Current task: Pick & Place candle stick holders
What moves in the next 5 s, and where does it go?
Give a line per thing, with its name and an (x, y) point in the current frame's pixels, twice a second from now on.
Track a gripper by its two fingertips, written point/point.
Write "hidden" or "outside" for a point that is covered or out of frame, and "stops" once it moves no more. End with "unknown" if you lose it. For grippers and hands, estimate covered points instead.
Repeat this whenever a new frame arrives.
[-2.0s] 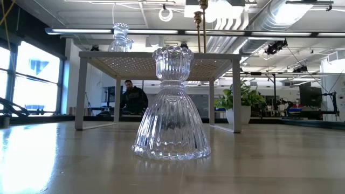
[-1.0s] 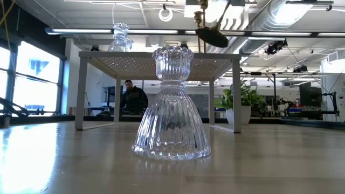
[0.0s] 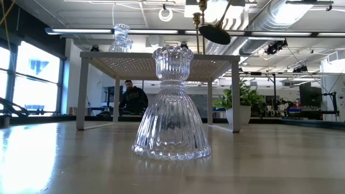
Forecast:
tall brass candlestick: (222, 19) (219, 23) (218, 27) (214, 26) (211, 22) (214, 23) (218, 24) (220, 25) (219, 26) (229, 31) (229, 31)
robot's right gripper: outside outside outside outside outside outside outside outside outside outside/(242, 1) outside/(243, 1)

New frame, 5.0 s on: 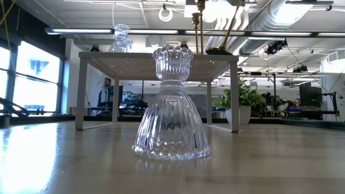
tall brass candlestick: (229, 31) (227, 31) (226, 30) (225, 31) (223, 31) (220, 31) (218, 31) (216, 31) (214, 31) (216, 31) (218, 31)
robot's right gripper: outside/(243, 1) outside outside outside/(238, 1) outside/(233, 0) outside outside outside outside outside outside

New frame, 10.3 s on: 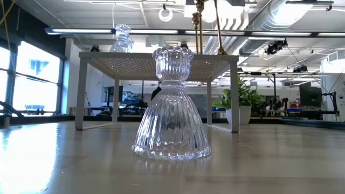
robot's left gripper: outside outside outside outside (208, 2)/outside (207, 3)/outside outside (213, 1)/outside (213, 3)/outside (214, 5)/(214, 4) (213, 8)/(213, 8)

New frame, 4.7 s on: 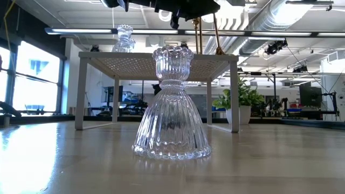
tall brass candlestick: (217, 31) (216, 31) (213, 31) (210, 31) (206, 31) stops
robot's left gripper: (214, 6)/(214, 5) (213, 9)/(213, 9) (210, 10)/(211, 9) (204, 9)/(205, 8) (203, 17)/(205, 14) (202, 15)/(205, 9) (177, 19)/(180, 12) outside outside outside outside
robot's right gripper: outside outside outside outside outside outside outside outside (254, 6)/(252, 12) (308, 25)/(301, 29) (326, 21)/(315, 26)

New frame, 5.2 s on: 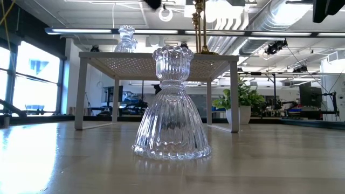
ribbed glass candle holder: (172, 108) (172, 108) (165, 108) (164, 108) (162, 106) (164, 101) (149, 100) (168, 13) hidden hidden hidden
robot's left gripper: outside (152, 36)/(125, 26) (154, 41)/(127, 30) (157, 53)/(130, 42) (154, 57)/(136, 49) (150, 54)/(147, 53) (146, 46)/(144, 45) outside outside outside outside
robot's right gripper: (327, 17)/(316, 23) (320, 16)/(310, 22) (320, 14)/(309, 21) (321, 14)/(310, 21) (326, 8)/(313, 16) outside/(326, 9) outside/(333, 5) outside/(331, 5) outside/(343, 5) outside outside

